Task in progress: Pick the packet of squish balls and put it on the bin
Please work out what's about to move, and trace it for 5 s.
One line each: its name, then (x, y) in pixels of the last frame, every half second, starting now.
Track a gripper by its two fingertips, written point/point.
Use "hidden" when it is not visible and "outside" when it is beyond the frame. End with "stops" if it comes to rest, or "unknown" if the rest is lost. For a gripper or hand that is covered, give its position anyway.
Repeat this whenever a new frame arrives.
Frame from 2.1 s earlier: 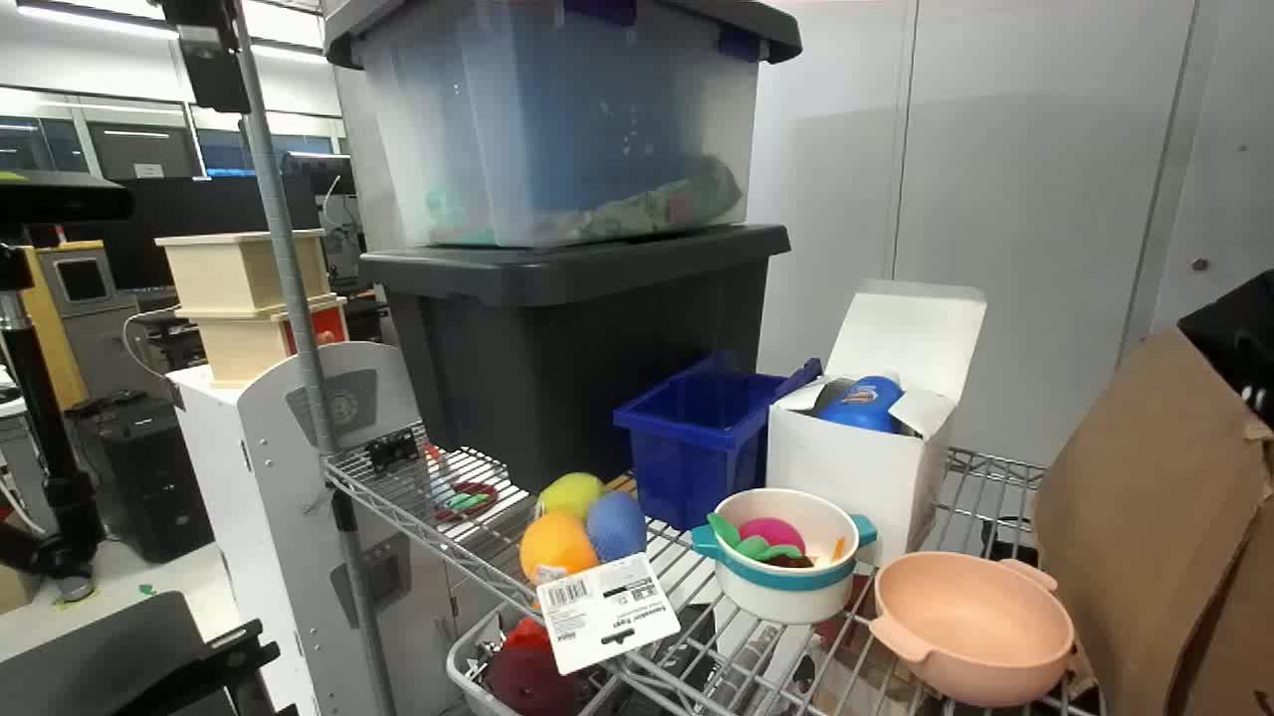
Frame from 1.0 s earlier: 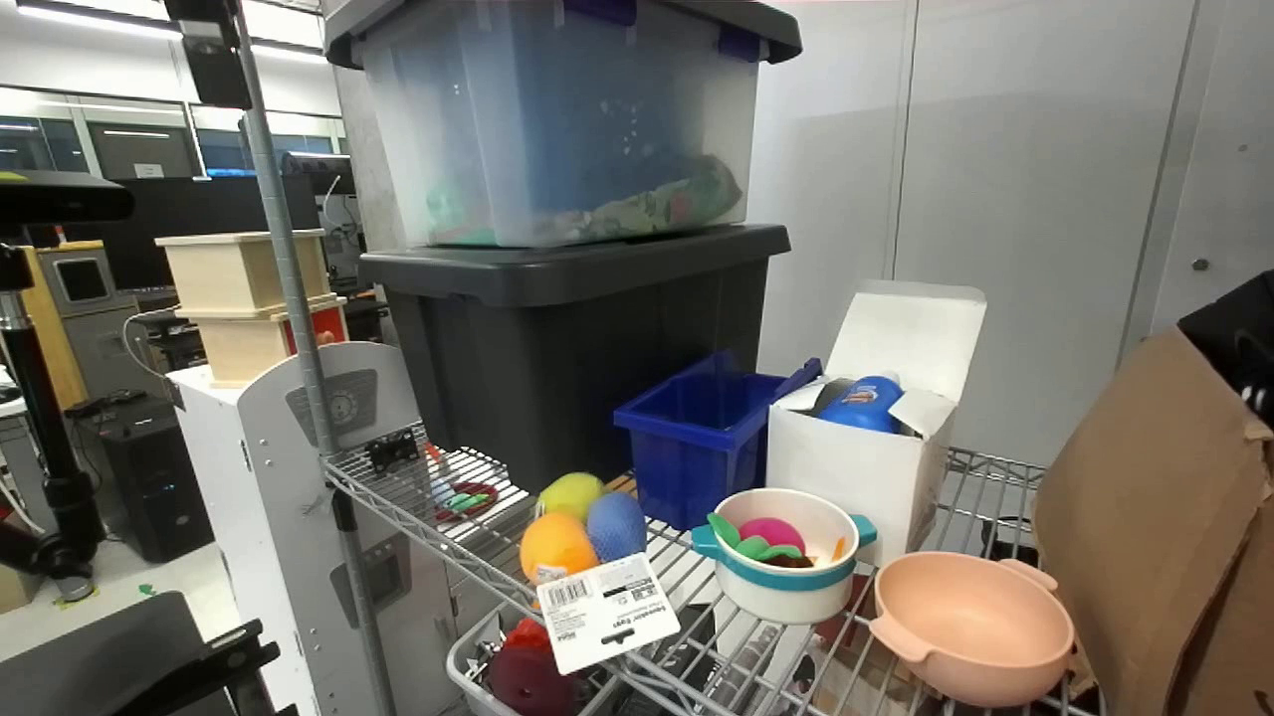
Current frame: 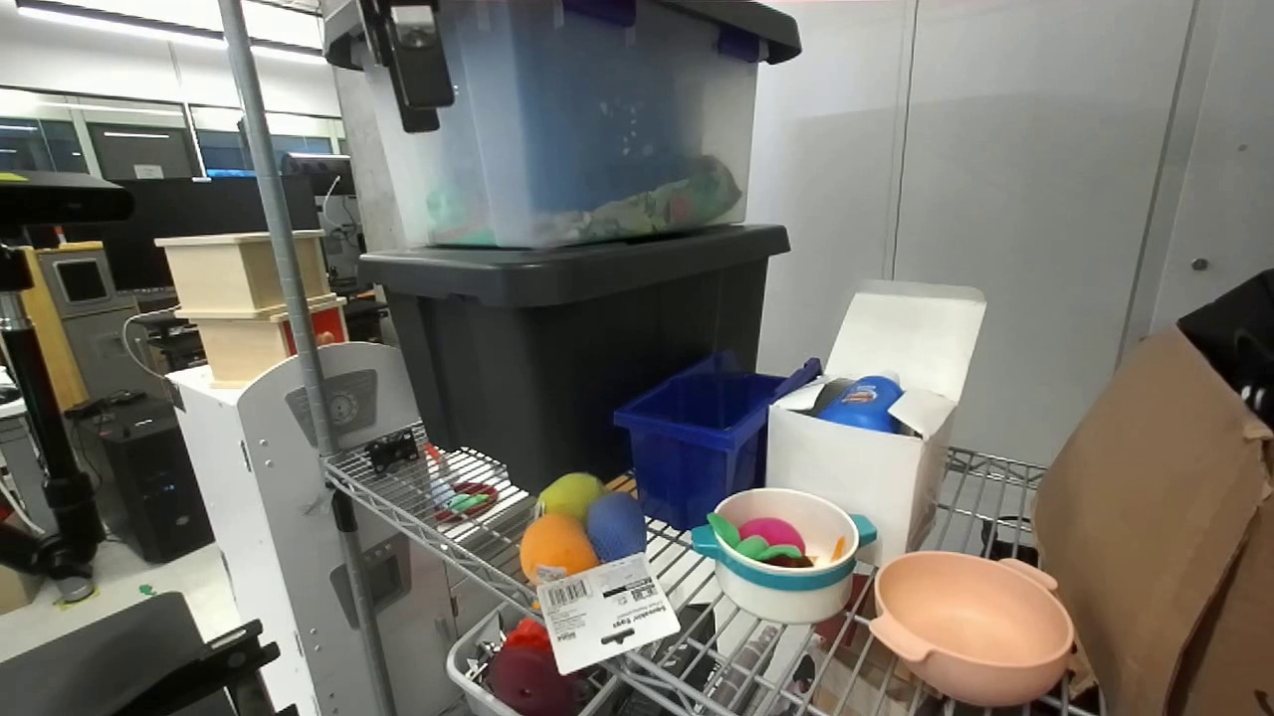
gripper: (430, 105)/(421, 128) (539, 142)/(506, 163) (635, 204)/(568, 214) (627, 398)/(553, 371) (620, 478)/(542, 438) (617, 483)/(539, 442) (593, 522)/(524, 478) (580, 552)/(514, 509) (604, 537)/(535, 499) (586, 526)/(522, 490) (588, 524)/(524, 489)

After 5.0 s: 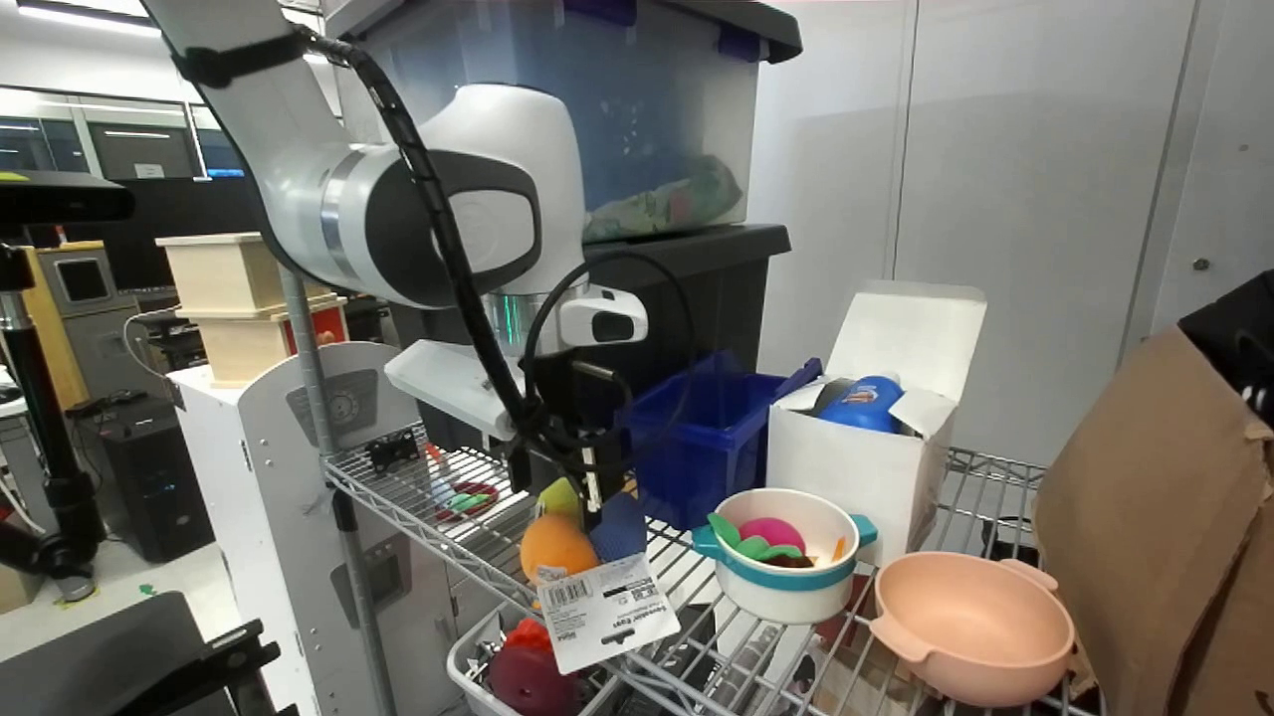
packet of squish balls: (593, 567) (599, 569) (606, 564) (626, 552) (635, 540) (635, 518) (638, 450) (645, 396) (670, 361) (707, 362) (724, 378)
gripper: (588, 524)/(524, 489) (621, 537)/(557, 501) (630, 544)/(574, 513) (631, 528)/(609, 516) (632, 520)/(626, 516) (632, 478)/(626, 474) (628, 415)/(621, 412) (636, 366)/(629, 363) (661, 328)/(654, 325) (711, 332)/(704, 329) (714, 346)/(708, 343)

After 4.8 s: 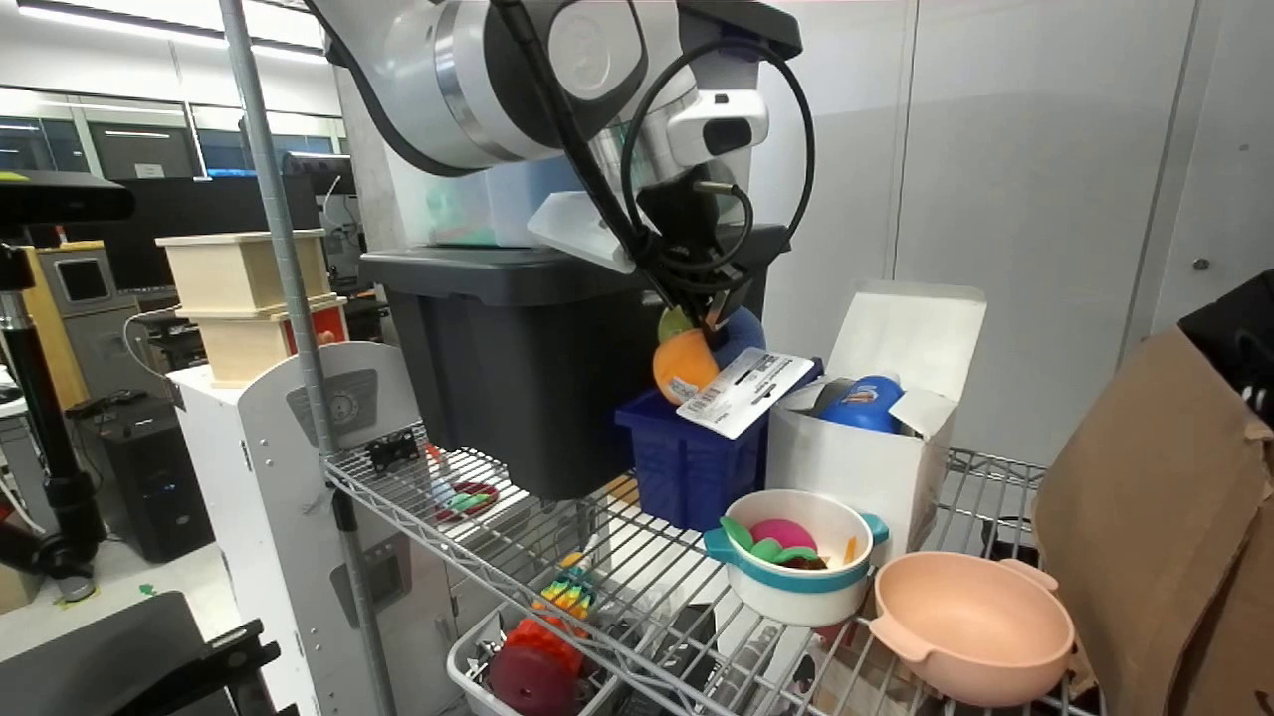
packet of squish balls: (725, 372) (722, 387) (720, 402) stops
gripper: (717, 344)/(711, 341) (716, 344)/(704, 338) (732, 342)/(687, 323) (733, 336)/(675, 312) (731, 326)/(669, 302) (712, 343)/(644, 317) (668, 303)/(585, 288) (601, 280)/(502, 277) (559, 317)/(458, 310) (494, 319)/(407, 311) (414, 363)/(342, 348)

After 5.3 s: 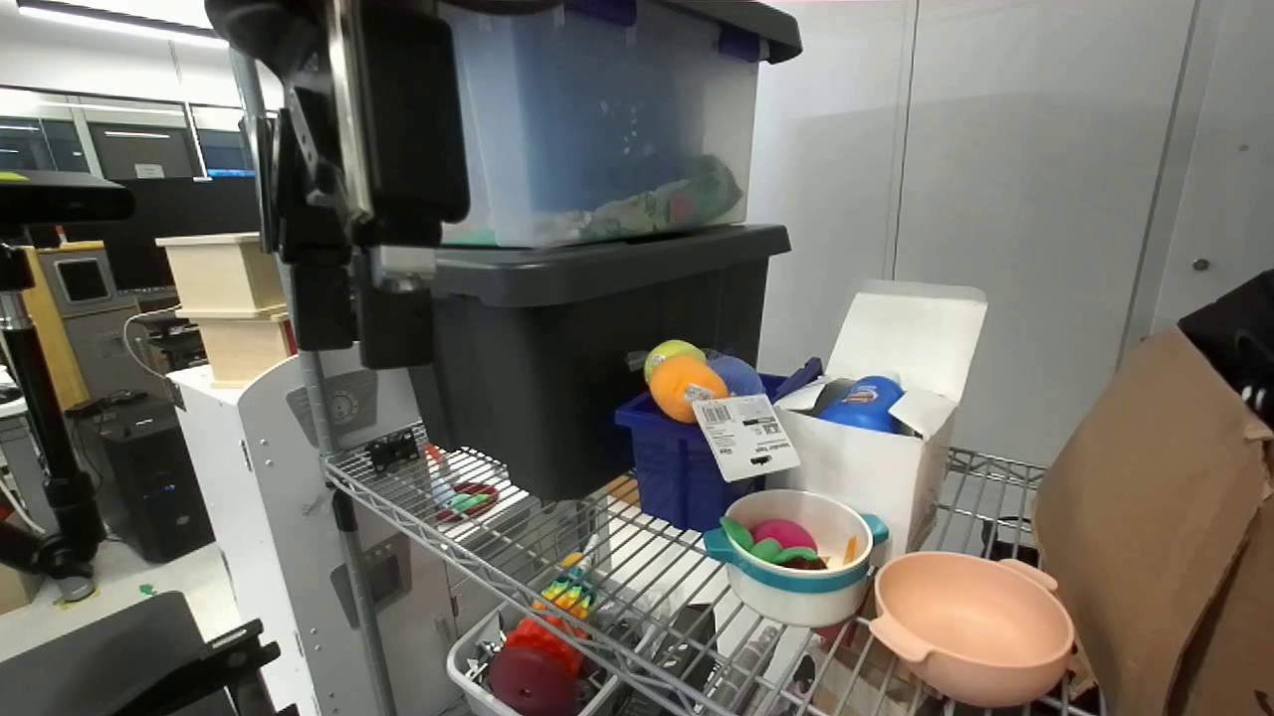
gripper: (395, 366)/(326, 350) (362, 315)/(293, 312) (303, 308)/(240, 308) stops

